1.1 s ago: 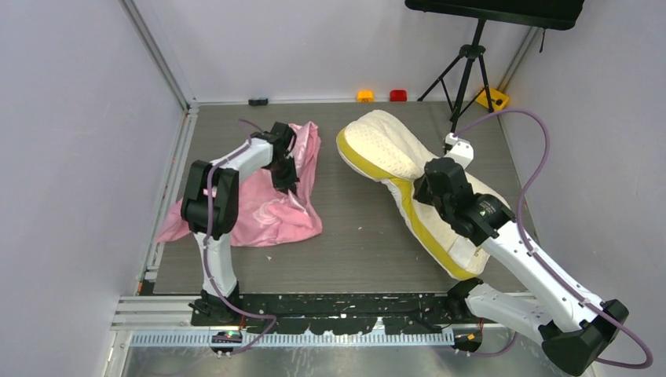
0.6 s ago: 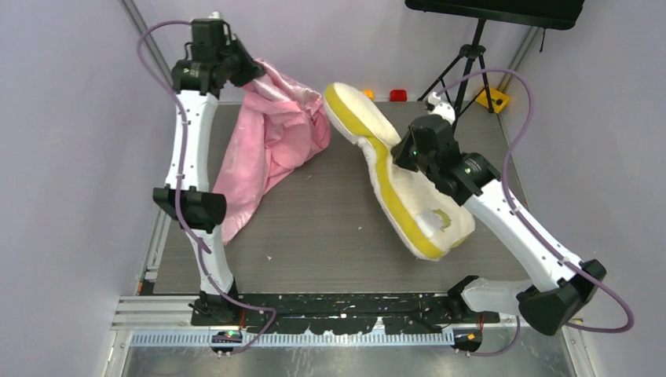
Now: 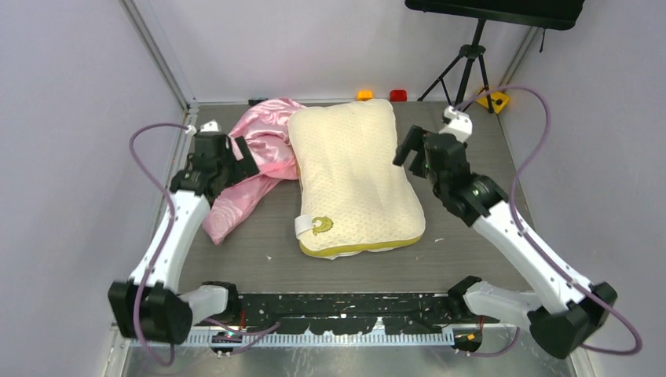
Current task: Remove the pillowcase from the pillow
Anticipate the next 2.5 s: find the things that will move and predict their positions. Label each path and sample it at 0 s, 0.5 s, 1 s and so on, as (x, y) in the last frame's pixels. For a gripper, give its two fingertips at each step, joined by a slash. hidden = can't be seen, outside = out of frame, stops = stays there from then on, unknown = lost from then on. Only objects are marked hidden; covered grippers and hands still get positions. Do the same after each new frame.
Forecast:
robot's left gripper: (226, 179)/(255, 166) (226, 188)/(256, 182) (229, 193)/(258, 190) (229, 186)/(258, 185) stops
robot's right gripper: (398, 149)/(428, 158) (437, 172)/(466, 185) (426, 172)/(456, 181) (445, 178)/(471, 187) stops

